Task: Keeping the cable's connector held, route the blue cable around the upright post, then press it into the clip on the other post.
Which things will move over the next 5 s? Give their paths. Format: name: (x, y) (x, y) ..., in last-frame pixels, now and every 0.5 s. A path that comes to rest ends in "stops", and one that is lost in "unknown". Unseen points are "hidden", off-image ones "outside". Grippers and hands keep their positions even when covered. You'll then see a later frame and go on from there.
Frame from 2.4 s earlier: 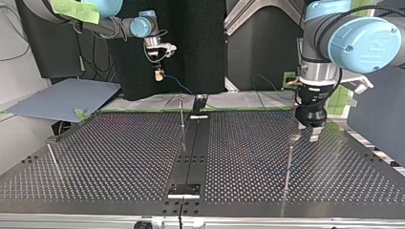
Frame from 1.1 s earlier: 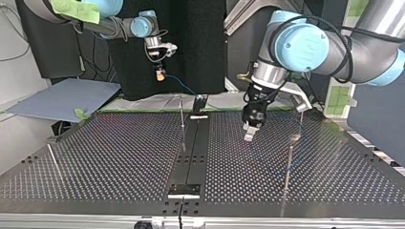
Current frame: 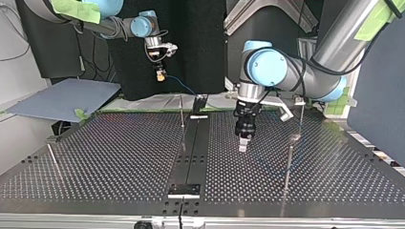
robot's left gripper: (242, 145) (243, 147) (253, 152) (251, 147) (256, 157) (261, 158) (257, 152) (250, 150) (250, 145) (248, 136) (248, 130)

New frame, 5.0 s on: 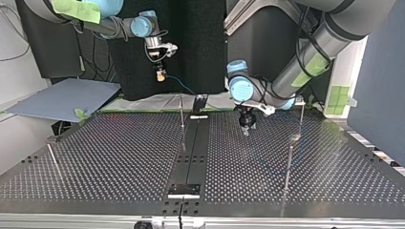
robot's left gripper: (248, 130) (245, 121) (241, 121) (238, 113) (233, 115) (223, 113) (219, 111) (211, 104) (203, 101) (197, 101) (197, 101)

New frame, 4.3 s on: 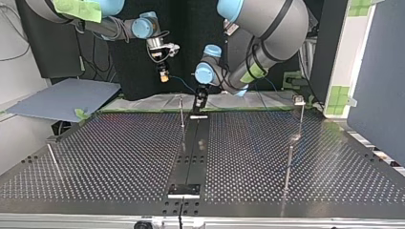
thin blue cable: (255, 121) (255, 121) (255, 121) (255, 121) (255, 121) (254, 121) (254, 121) (253, 121) (250, 121) (245, 120) (242, 120)
robot's right gripper: (165, 77) (166, 77) (166, 77) (166, 77) (165, 78) (161, 85) (161, 88) (157, 91) (155, 90) (146, 92) (144, 94)

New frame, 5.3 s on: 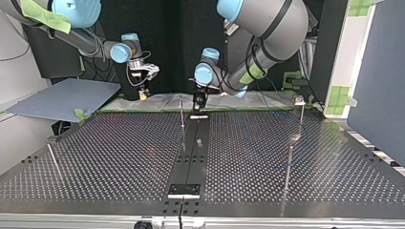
thin blue cable: (243, 120) (241, 121) (237, 122) (237, 124) (236, 125) (235, 124) (236, 122) (237, 121) (239, 120) stops
robot's left gripper: (196, 107) (195, 111) (195, 114) (197, 120) (194, 118) (197, 114) (189, 110) (190, 107) (193, 103) (193, 101) (188, 98)
robot's right gripper: (144, 95) (144, 99) (143, 103) (141, 108) stops

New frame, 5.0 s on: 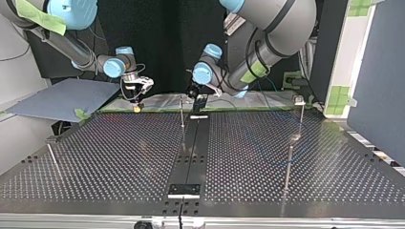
robot's left gripper: (188, 98) (185, 97) (184, 97) (184, 97) (186, 99) (188, 99) (192, 91) (199, 82) (207, 70) (211, 67) (212, 66)

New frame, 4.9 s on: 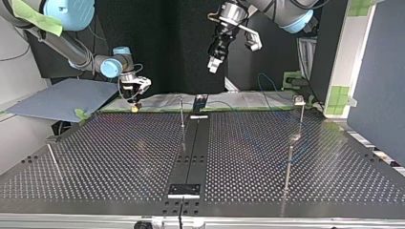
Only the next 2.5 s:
robot's right gripper: (136, 107) (128, 112) stops

